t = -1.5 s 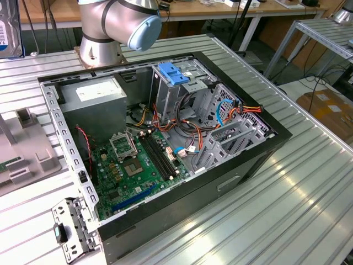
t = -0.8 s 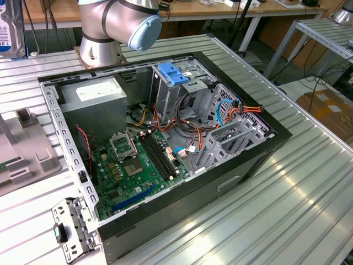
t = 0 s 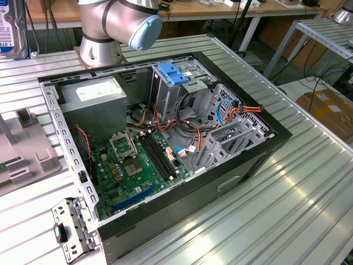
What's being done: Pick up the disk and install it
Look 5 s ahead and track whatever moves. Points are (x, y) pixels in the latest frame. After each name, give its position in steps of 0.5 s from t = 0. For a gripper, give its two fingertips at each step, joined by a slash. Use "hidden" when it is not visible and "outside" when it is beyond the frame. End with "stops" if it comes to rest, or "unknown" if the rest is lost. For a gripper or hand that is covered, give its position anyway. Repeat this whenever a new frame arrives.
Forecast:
hard disk in blue caddy: (0, 23) (4, 24) (8, 25) (11, 25) (12, 26) (14, 26) (17, 27) (19, 27) (21, 28) (23, 29) (25, 29)
gripper: outside outside outside outside outside outside outside/(0, 14) outside/(3, 15) (1, 5)/(6, 15) (4, 6)/(9, 16) (6, 6)/(11, 16)

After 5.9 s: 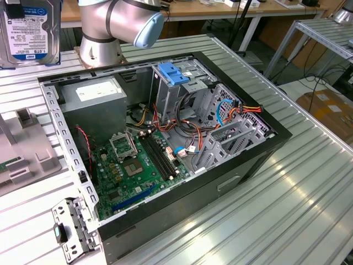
hard disk in blue caddy: (28, 30) (30, 32) (33, 33) (35, 35) (37, 36) (39, 38) (40, 39) (42, 41) (43, 42) (44, 44) (46, 45)
gripper: (10, 8)/(16, 17) (15, 8)/(20, 18) (18, 9)/(23, 19) (20, 12)/(25, 21) (21, 14)/(27, 24) (23, 15)/(28, 26) (24, 17)/(30, 27) (26, 18)/(32, 29) (27, 20)/(33, 31) (29, 22)/(35, 32) (30, 24)/(36, 35)

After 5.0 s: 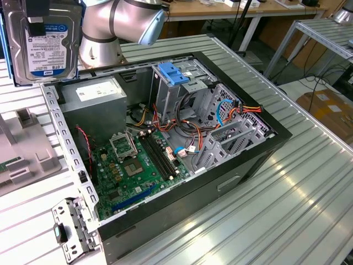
hard disk in blue caddy: (46, 45) (47, 47) (49, 49) (50, 52) (52, 55) (53, 57) (54, 59) (56, 62) (57, 64) (59, 67) (61, 69)
gripper: (30, 24)/(36, 35) (32, 26)/(38, 37) (33, 28)/(39, 39) (35, 30)/(41, 41) (36, 32)/(42, 44) (37, 35)/(44, 46) (39, 37)/(45, 49) (40, 39)/(47, 51) (42, 42)/(49, 54) (43, 44)/(50, 57) (45, 47)/(52, 59)

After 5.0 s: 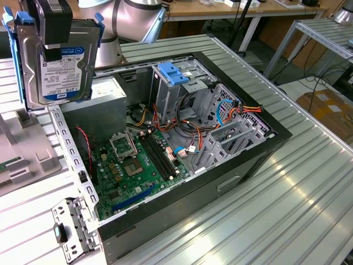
hard disk in blue caddy: (61, 69) (63, 72) (64, 75) (66, 77) (68, 80) (70, 83) (72, 85) (74, 88) (76, 91) (79, 92) (83, 92)
gripper: (45, 47)/(52, 59) (46, 49)/(54, 61) (49, 52)/(56, 65) (51, 55)/(58, 68) (52, 57)/(60, 71) (54, 60)/(62, 73) (56, 62)/(64, 76) (58, 65)/(66, 79) (60, 68)/(68, 82) (64, 70)/(73, 84) (68, 70)/(77, 84)

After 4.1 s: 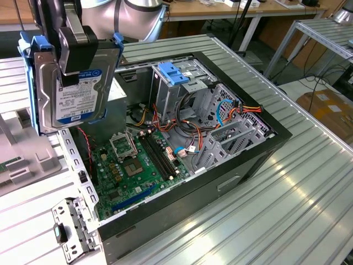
hard disk in blue caddy: (77, 91) (80, 92) (84, 93) (87, 93) (90, 95) (92, 97) (94, 98) (97, 99) (99, 101) (101, 103) (104, 105)
gripper: (61, 69)/(69, 83) (65, 70)/(73, 84) (69, 70)/(77, 84) (72, 71)/(81, 85) (76, 72)/(84, 86) (78, 73)/(86, 88) (80, 75)/(89, 89) (82, 77)/(91, 91) (85, 78)/(94, 93) (87, 80)/(96, 94) (90, 82)/(99, 96)

